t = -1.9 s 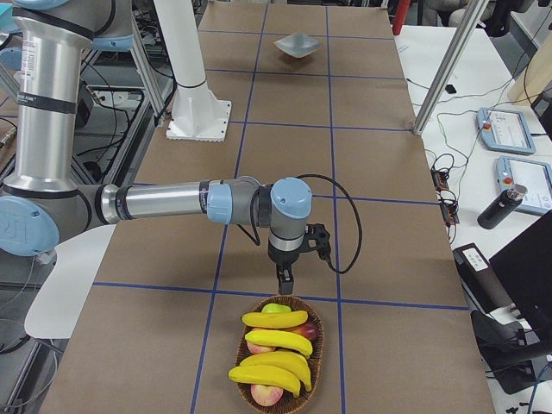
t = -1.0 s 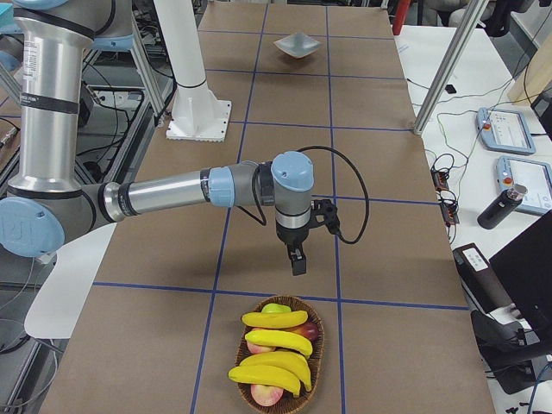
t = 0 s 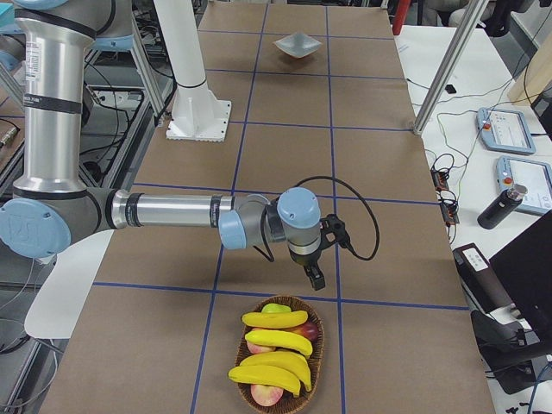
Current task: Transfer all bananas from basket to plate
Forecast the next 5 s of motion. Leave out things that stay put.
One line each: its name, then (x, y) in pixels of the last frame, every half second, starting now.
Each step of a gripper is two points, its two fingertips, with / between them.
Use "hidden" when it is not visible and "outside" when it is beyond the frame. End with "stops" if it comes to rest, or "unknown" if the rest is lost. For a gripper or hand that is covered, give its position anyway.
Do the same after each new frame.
yellow banana: (274, 319) (274, 319) (274, 319) (274, 319) (274, 319) (277, 314) (282, 305) (291, 281) (306, 237) (328, 167) (330, 126)
robot's right gripper: (302, 255)/(316, 283) (302, 282)/(316, 310) (296, 294)/(308, 323) (291, 302)/(302, 329) (291, 305)/(300, 327) (289, 310)/(296, 324) (297, 302)/(303, 314) (319, 255)/(325, 267) (339, 201)/(343, 213) (350, 153)/(351, 163) (343, 115)/(342, 125)

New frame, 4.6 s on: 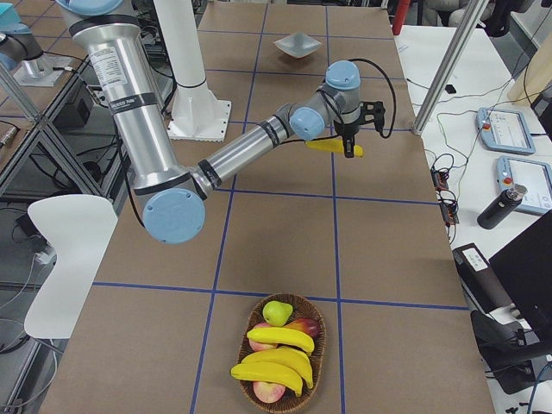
yellow banana: (335, 147) (328, 118) (322, 89) (316, 76) (310, 68) (304, 59) (303, 58) (303, 56) (302, 53) (302, 46) (302, 39)
robot's left gripper: outside outside (318, 22)/(314, 17) (302, 42)/(296, 35) (291, 50)/(284, 43) (287, 52)/(280, 46) (285, 53)/(279, 48) (283, 53)/(280, 50) (286, 55)/(283, 53) (296, 45)/(294, 45) (294, 36)/(291, 37)
robot's right gripper: (349, 142)/(349, 152) (339, 106)/(338, 116) (329, 82)/(328, 92) (321, 67)/(320, 77) (314, 59)/(313, 69) (310, 56)/(310, 66) (309, 52)/(309, 62) (309, 49)/(309, 63) (317, 51)/(318, 73) (329, 93)/(331, 114) (331, 142)/(337, 163)

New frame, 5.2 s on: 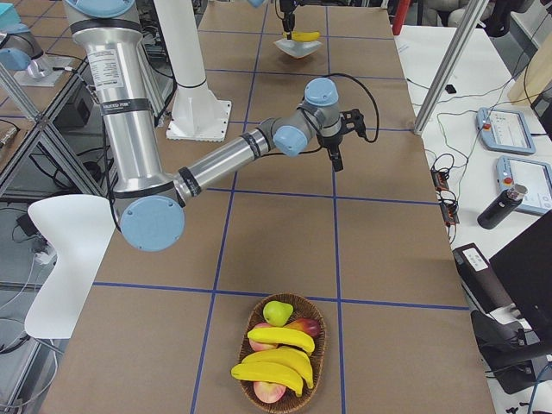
yellow banana: (282, 337) (282, 337) (282, 337) (282, 337) (282, 337) (282, 337) (285, 335) (292, 330) (299, 322) (320, 276) (337, 229)
robot's left gripper: (294, 36)/(292, 38) (294, 39)/(291, 42) (295, 36)/(290, 41) (299, 21)/(293, 24) (300, 19)/(294, 22) (301, 18)/(294, 21) (302, 18)/(295, 21) (302, 18)/(295, 21) (302, 18)/(295, 21) (304, 20)/(298, 22) (307, 29)/(302, 29)
robot's right gripper: (330, 160)/(338, 181) (326, 200)/(338, 222) (321, 237)/(337, 260) (316, 277)/(332, 304) (308, 308)/(320, 338) (299, 324)/(307, 351) (297, 335)/(302, 357) (303, 333)/(306, 347) (318, 314)/(324, 328) (340, 288)/(345, 301) (355, 222)/(357, 233)

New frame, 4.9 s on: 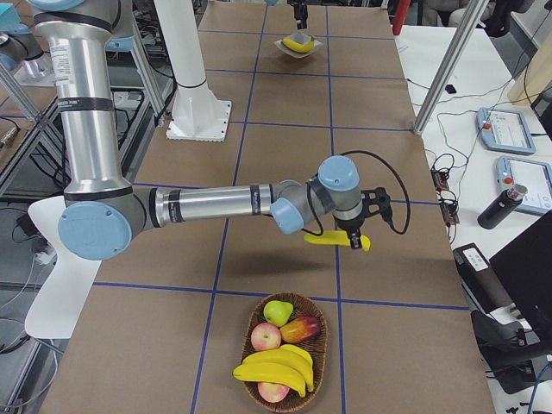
yellow banana: (338, 239) (333, 178) (328, 118) (321, 84) (314, 75) (308, 65) (305, 61) (303, 56) (301, 50) (299, 45) (299, 44)
robot's left gripper: (307, 27)/(301, 28) (305, 42)/(301, 40) (297, 57)/(293, 53) (288, 62)/(284, 55) (287, 63)/(283, 56) (286, 63)/(283, 57) (286, 62)/(284, 59) (288, 62)/(286, 59) (292, 55)/(290, 54) (290, 45)/(287, 46) (291, 39)/(287, 42)
robot's right gripper: (354, 235)/(357, 246) (355, 160)/(355, 170) (339, 104)/(339, 114) (324, 75)/(324, 85) (316, 65)/(316, 74) (310, 61)/(310, 70) (308, 57)/(308, 67) (311, 50)/(311, 72) (325, 86)/(326, 108) (330, 134)/(334, 155) (334, 175)/(343, 197)

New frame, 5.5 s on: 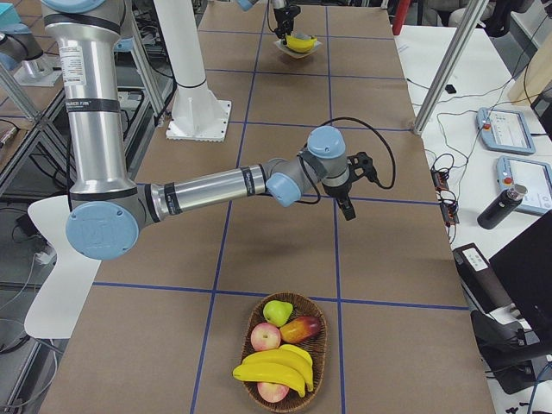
large yellow banana: (271, 374) (271, 374) (271, 374) (271, 374) (271, 375) (271, 375) (271, 376) (271, 376) (271, 377) (271, 378) (290, 371)
robot's left gripper: (294, 38)/(289, 42) (297, 33)/(287, 40) (299, 28)/(289, 33) stops
robot's right gripper: (338, 206)/(351, 230) (339, 234)/(354, 260) (324, 284)/(339, 313) (302, 338)/(311, 374) (271, 352)/(273, 386) (260, 362)/(261, 395) (260, 366)/(261, 394) (262, 366)/(263, 393) (263, 368)/(264, 391) (264, 366)/(266, 390) (269, 367)/(271, 384)

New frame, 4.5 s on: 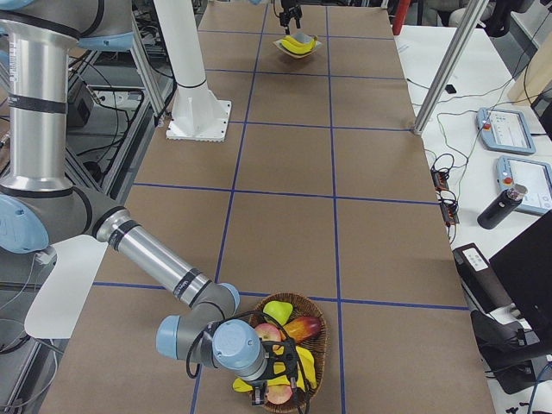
large yellow banana: (271, 378) (290, 371) (310, 365) (328, 341) (341, 270) (354, 199) (358, 139) (337, 110) (317, 82) (302, 59) (303, 56)
robot's left gripper: (300, 27)/(290, 32) (300, 27)/(290, 32) (300, 27)/(290, 32) (300, 27)/(290, 33) (305, 32)/(298, 36) (316, 39)/(312, 39) (317, 46)/(316, 42) (318, 45)/(319, 38) (318, 48)/(320, 40) (312, 52)/(315, 44) (309, 53)/(312, 45)
robot's right gripper: (264, 366)/(266, 390) (269, 367)/(271, 384) (286, 362)/(289, 379) (325, 347)/(330, 364) (356, 279)/(360, 293) (364, 195)/(366, 207) (351, 133)/(354, 143) (317, 89)/(322, 98) (295, 71)/(300, 79) (292, 60)/(298, 68) (293, 54)/(298, 63)

